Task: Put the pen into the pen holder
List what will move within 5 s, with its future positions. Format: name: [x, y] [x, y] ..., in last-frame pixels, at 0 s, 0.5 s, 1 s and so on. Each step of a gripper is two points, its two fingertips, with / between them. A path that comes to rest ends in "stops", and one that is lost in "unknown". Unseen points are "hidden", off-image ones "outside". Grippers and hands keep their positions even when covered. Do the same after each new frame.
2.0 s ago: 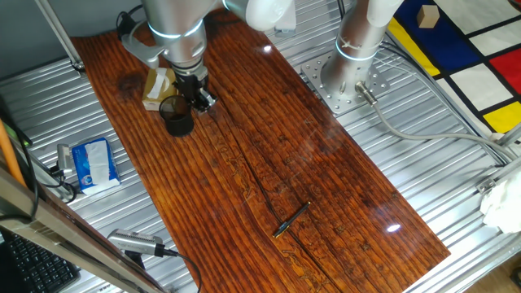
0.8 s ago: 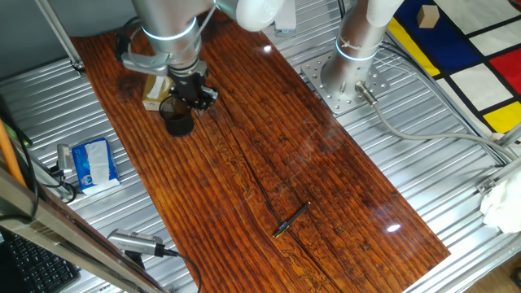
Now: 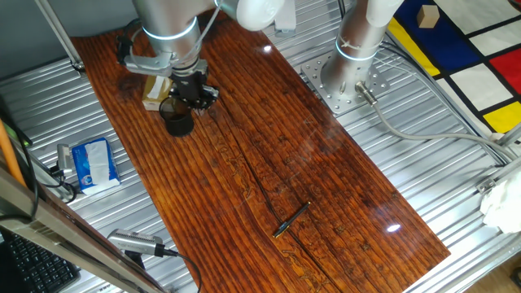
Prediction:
gripper: [200, 112]/[200, 112] [205, 114]/[205, 114] [227, 127]/[227, 127] [245, 155]/[245, 155] [250, 166]/[250, 166] [250, 166]/[250, 166] [250, 166]/[250, 166] [250, 166]/[250, 166] [251, 166]/[251, 166] [259, 164]/[259, 164] [270, 174]/[270, 174]

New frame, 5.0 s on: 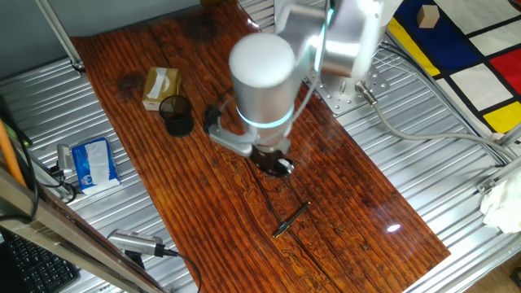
gripper: [270, 174]/[270, 174] [284, 195]/[284, 195] [286, 205]/[285, 205] [290, 214]/[284, 210] stops

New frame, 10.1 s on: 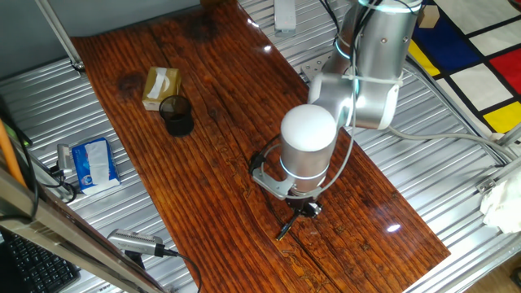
black pen with gold trim: [292, 221] [291, 220] [285, 213] [272, 205] [264, 197] stops
gripper: [300, 213]/[297, 211] [297, 212]/[295, 210] [289, 206]/[287, 204] [278, 197]/[276, 196] [269, 185]/[267, 184] stops

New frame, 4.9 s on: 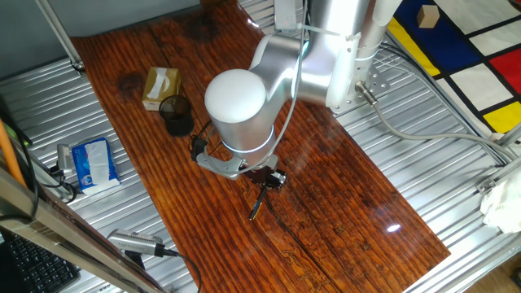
black pen with gold trim: [262, 195] [262, 197] [259, 188] [246, 166] [237, 150] [230, 134] [222, 119] stops
gripper: [267, 185]/[264, 184] [267, 186]/[264, 184] [263, 179]/[260, 178] [247, 155]/[245, 154] [235, 126]/[232, 126] [226, 112]/[223, 112] [223, 108]/[220, 108] stops

